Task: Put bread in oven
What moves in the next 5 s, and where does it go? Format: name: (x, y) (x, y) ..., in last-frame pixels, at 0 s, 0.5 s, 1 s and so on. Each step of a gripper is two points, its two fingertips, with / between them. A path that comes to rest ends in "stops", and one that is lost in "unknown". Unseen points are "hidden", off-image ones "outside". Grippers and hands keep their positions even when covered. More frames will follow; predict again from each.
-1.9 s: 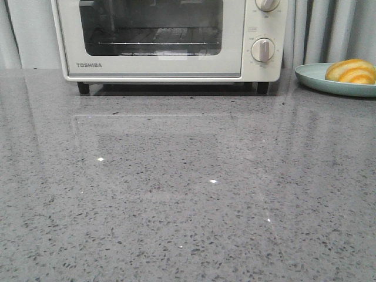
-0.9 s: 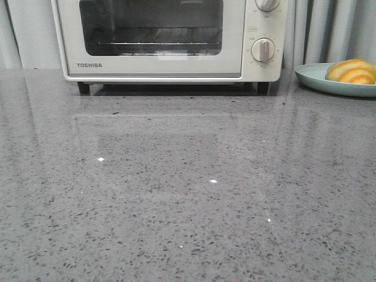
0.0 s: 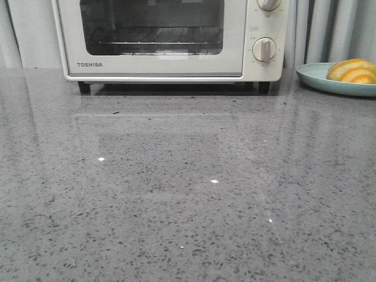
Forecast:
toaster oven door with glass window: (151, 36) (151, 36) (151, 36) (149, 37) (147, 57) (144, 82) (143, 96) stops
golden croissant: (351, 72) (351, 72) (351, 72) (351, 72) (351, 72) (351, 72) (351, 72) (346, 69) hidden hidden (148, 18)
pale green plate: (347, 79) (347, 79) (347, 79) (347, 79) (347, 79) (347, 79) (347, 79) (340, 78) stops
black robot gripper: outside outside outside outside outside outside (354, 23)/(375, 19) (352, 70)/(364, 64) outside outside (165, 42)/(180, 33)

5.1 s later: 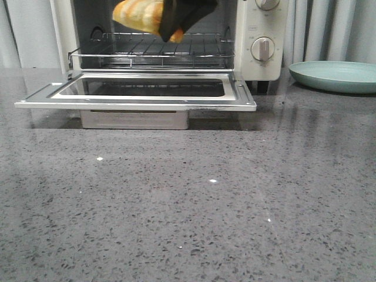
golden croissant: (148, 18) (152, 23) (149, 33) (148, 37) stops
black robot gripper: (165, 42)/(180, 33) (149, 33)/(187, 32) outside outside outside outside outside outside outside outside outside

